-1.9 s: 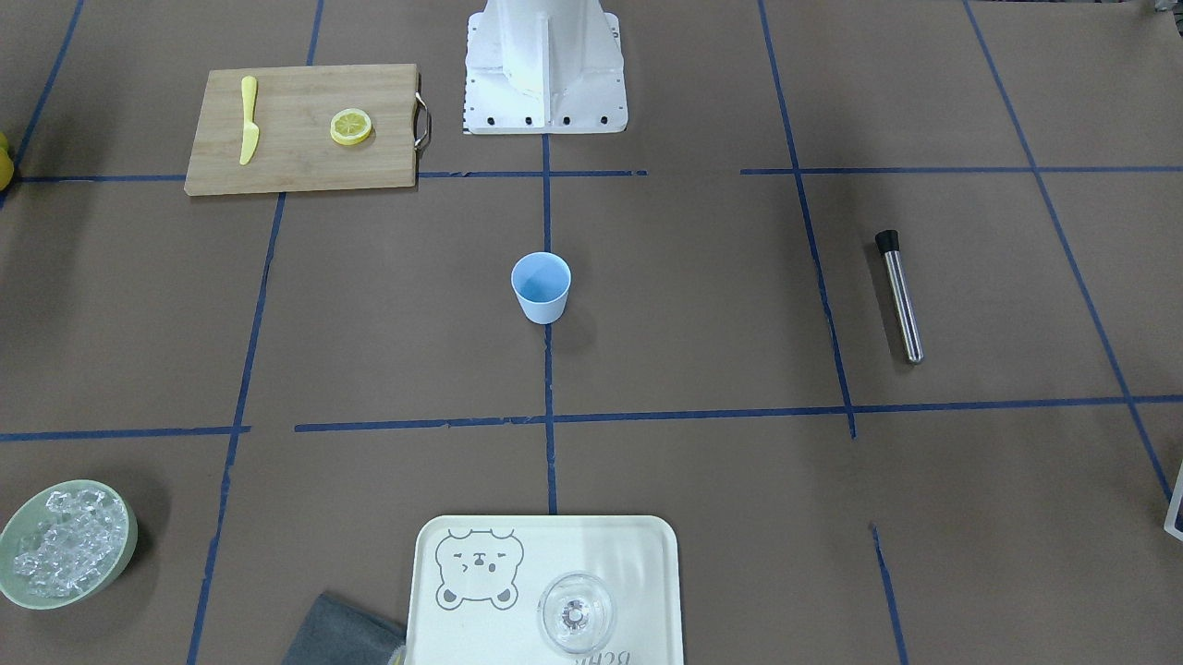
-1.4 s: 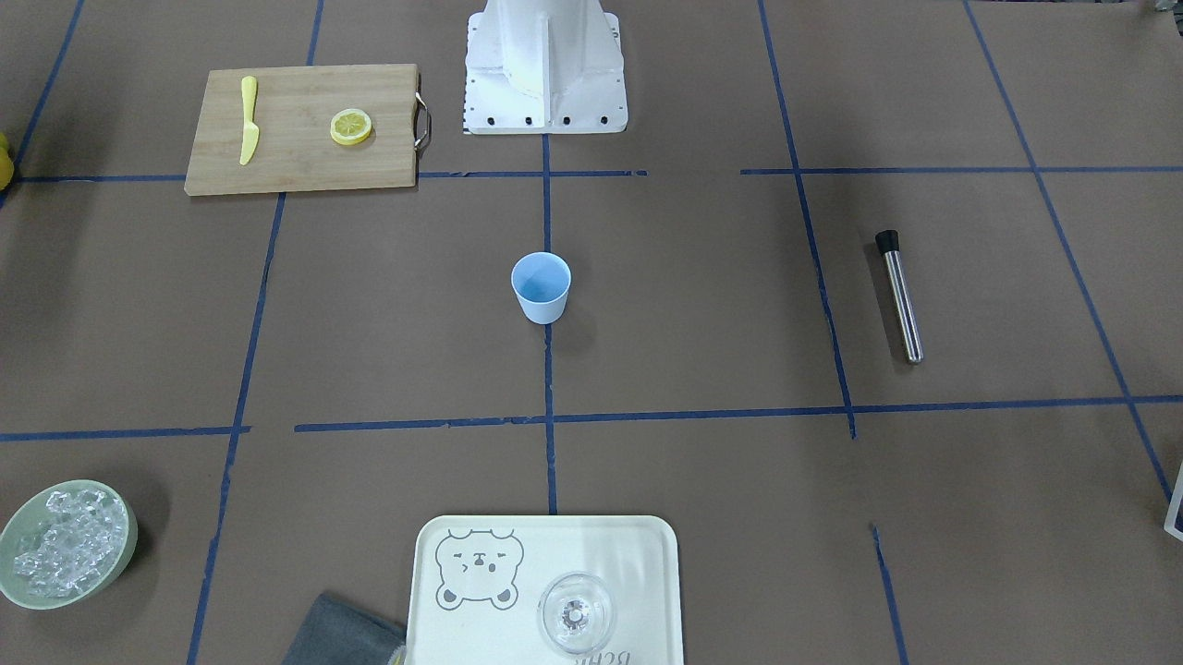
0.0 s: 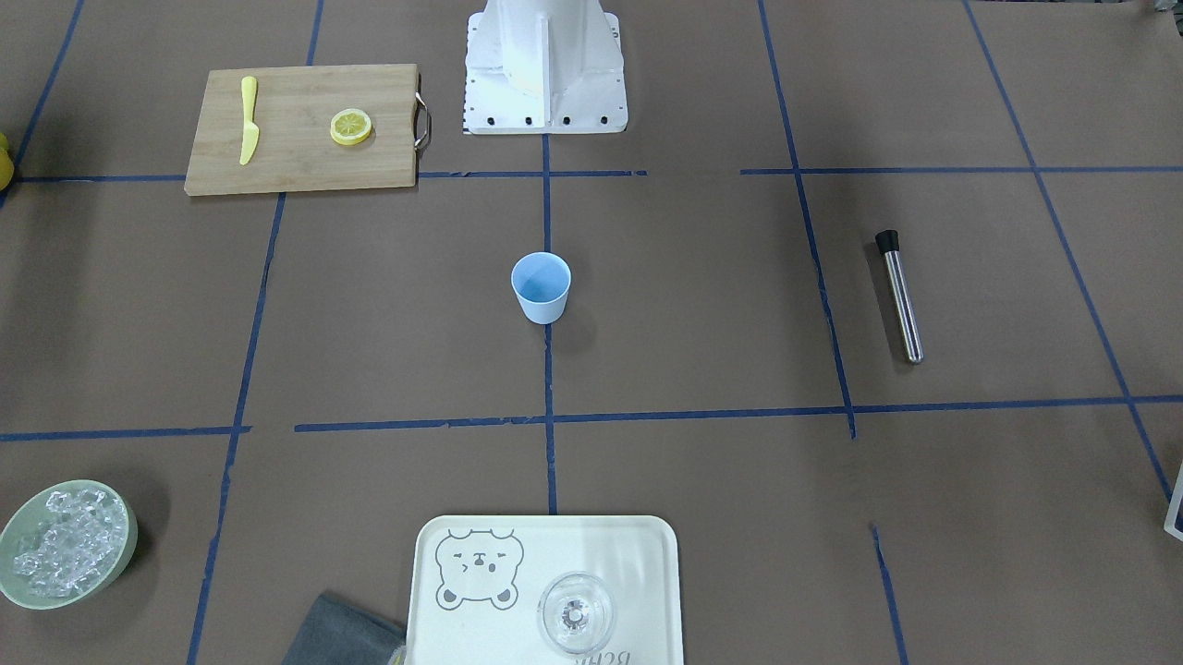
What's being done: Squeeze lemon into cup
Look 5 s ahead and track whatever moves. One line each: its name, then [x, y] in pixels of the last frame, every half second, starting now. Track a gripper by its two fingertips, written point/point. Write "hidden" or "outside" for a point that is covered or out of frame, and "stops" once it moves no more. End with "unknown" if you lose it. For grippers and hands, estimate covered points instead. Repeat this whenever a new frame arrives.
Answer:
robot's right gripper: outside outside [60, 204]/outside [232, 164]/[159, 176] [331, 144]/[266, 148] [362, 133]/[302, 135] [369, 137]/[310, 139] [376, 131]/[320, 134] stops

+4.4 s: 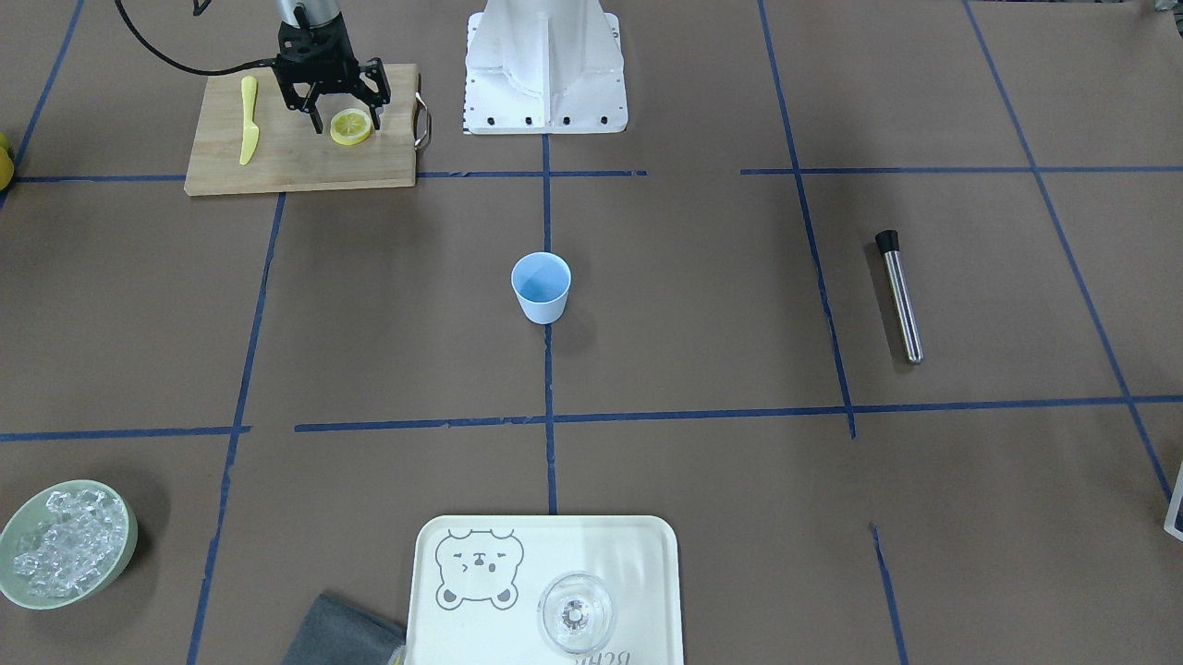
yellow lemon slice: [351, 126] [350, 125] [349, 124] [348, 124] [343, 127] [337, 121] [383, 134] [443, 152] [500, 188] [554, 261] [554, 274]
robot's right gripper: [376, 128]/[323, 132] [375, 130]/[325, 133] [372, 132]/[330, 135] [369, 135]/[331, 137] [361, 142]/[332, 143] [351, 141]/[338, 142] [381, 130]/[369, 130] [444, 130]/[430, 128] [511, 200]/[497, 198] [571, 287]/[560, 285] [561, 281]/[550, 279]

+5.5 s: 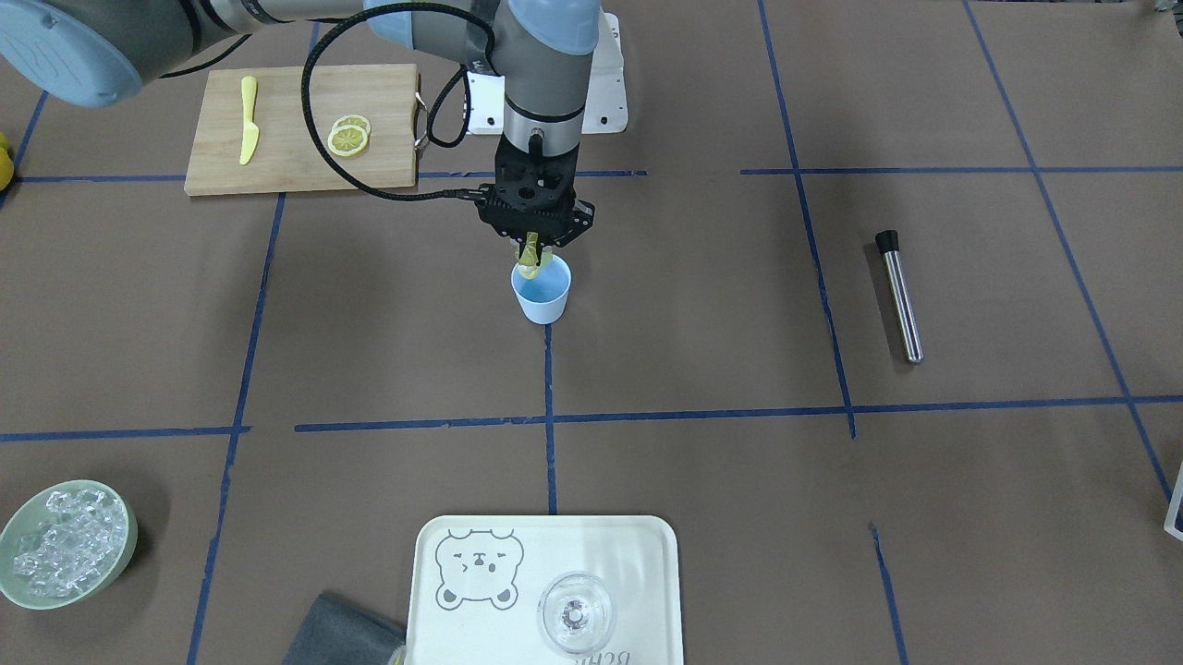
yellow lemon slice: [530, 259] [536, 269] [542, 280] stops
robot's left gripper: outside outside outside outside outside outside outside outside outside outside/[1181, 292] [1116, 319]/[1044, 302]
robot's right gripper: [535, 263]/[524, 261] [532, 270]/[521, 268] [547, 268]/[512, 262] [567, 261]/[497, 251] [516, 281]/[439, 280] [356, 331]/[266, 344] [118, 358]/[22, 374] outside outside outside outside

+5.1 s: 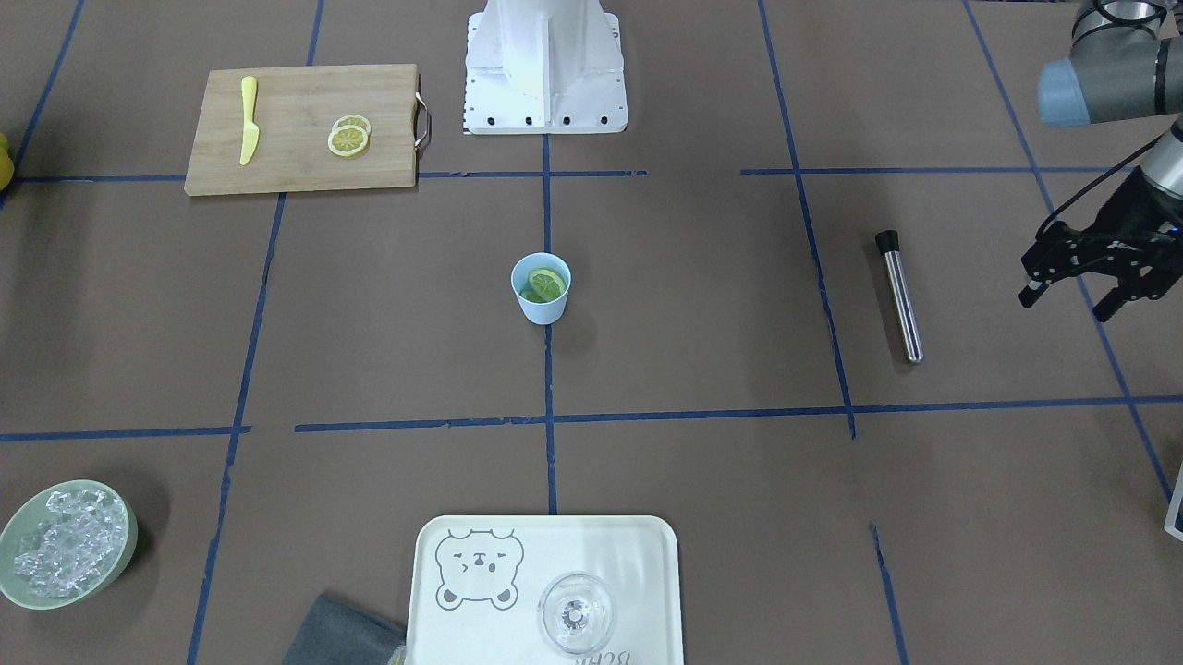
steel muddler with black tip: [900, 296] [900, 296] [900, 296] [900, 296] [900, 296] [895, 294] [890, 293] [869, 301] [827, 323] [754, 321] [649, 295]
robot's left gripper: [1100, 318]/[1030, 304] [1004, 310]/[949, 304] [953, 312]/[913, 310] [936, 324]/[896, 322] [920, 324]/[881, 322] [915, 329]/[891, 328] [906, 327]/[888, 325] [887, 343]/[867, 336] [836, 377]/[812, 365] [772, 339]/[749, 321] [655, 300]/[635, 280]

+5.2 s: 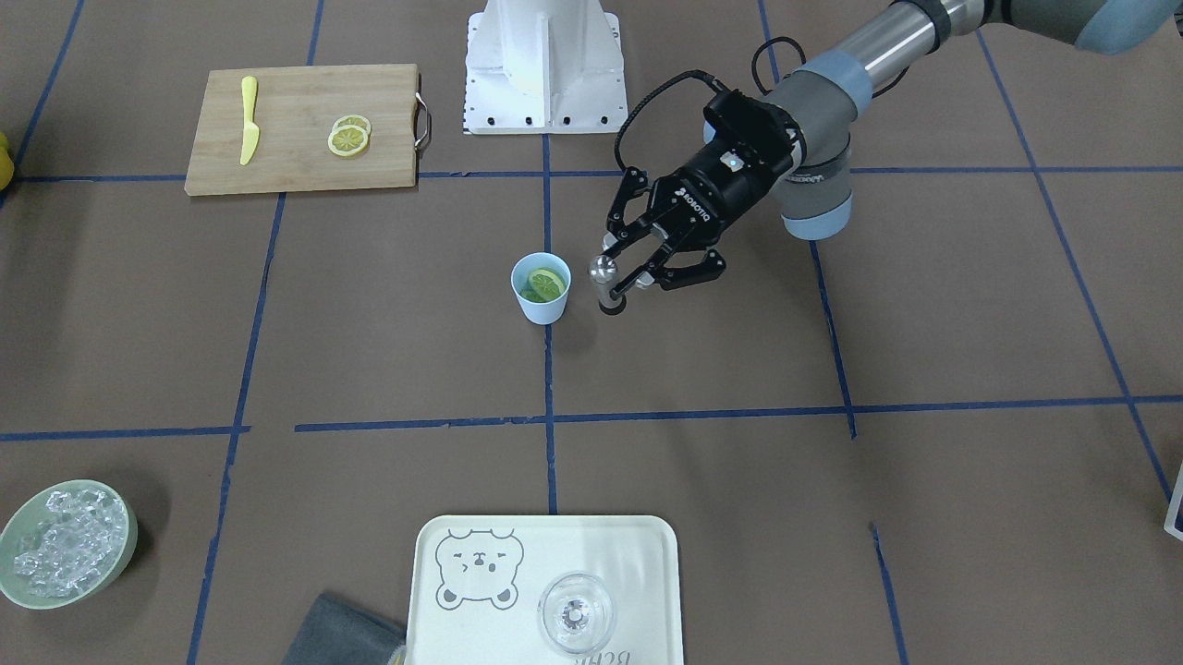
steel muddler with black tip: [606, 284] [574, 277] [542, 270] [518, 262] [520, 252] [521, 244] [523, 249] [528, 255] [534, 261] [539, 262] [544, 247]
robot's left gripper: [614, 296]/[594, 275] [545, 298]/[527, 278] [520, 287]/[503, 269] [517, 269]/[500, 250] [519, 249]/[504, 230] [519, 247]/[503, 228] [521, 250]/[505, 231] [531, 264]/[515, 246] [540, 279]/[524, 263] [529, 262]/[513, 245] [531, 236]/[514, 216]

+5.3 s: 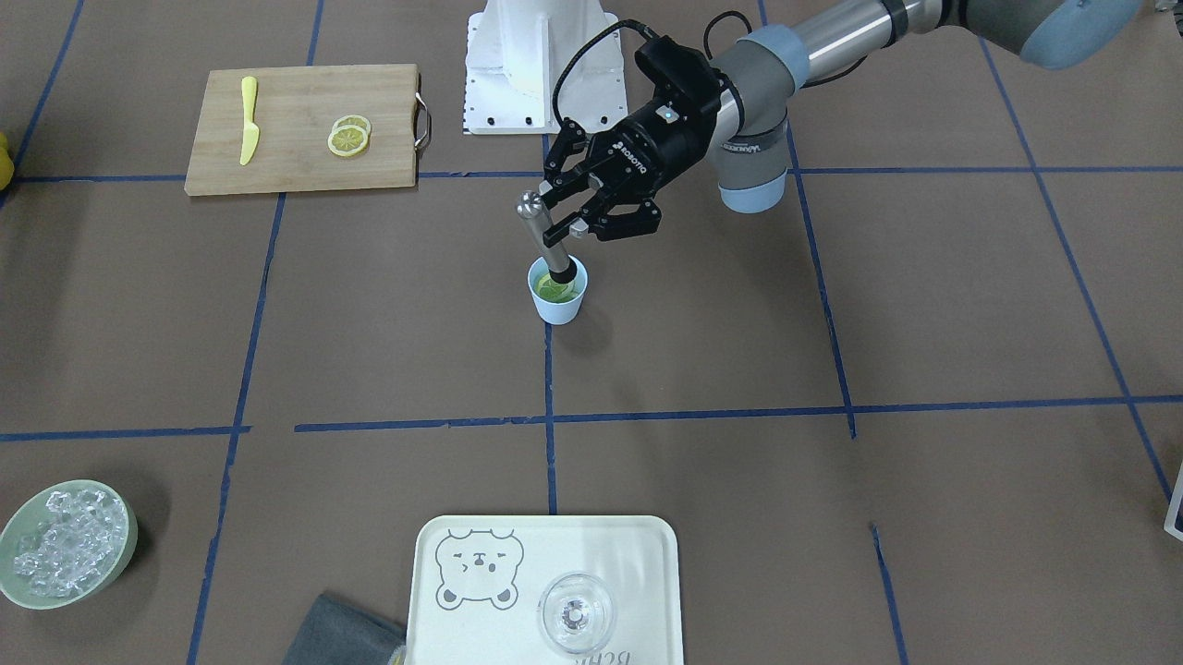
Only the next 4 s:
steel muddler with black tip: [547, 236] [652, 292] [853, 307] [933, 310] [980, 312] [965, 310] [911, 307] [906, 302] [902, 298]
robot's left gripper: [546, 240]/[528, 221] [647, 306]/[628, 287] [847, 331]/[823, 313] [973, 340]/[948, 329] [1015, 340]/[992, 337] [982, 349]/[961, 350] [926, 341]/[907, 342] [919, 331]/[900, 332] [918, 329]/[900, 330]

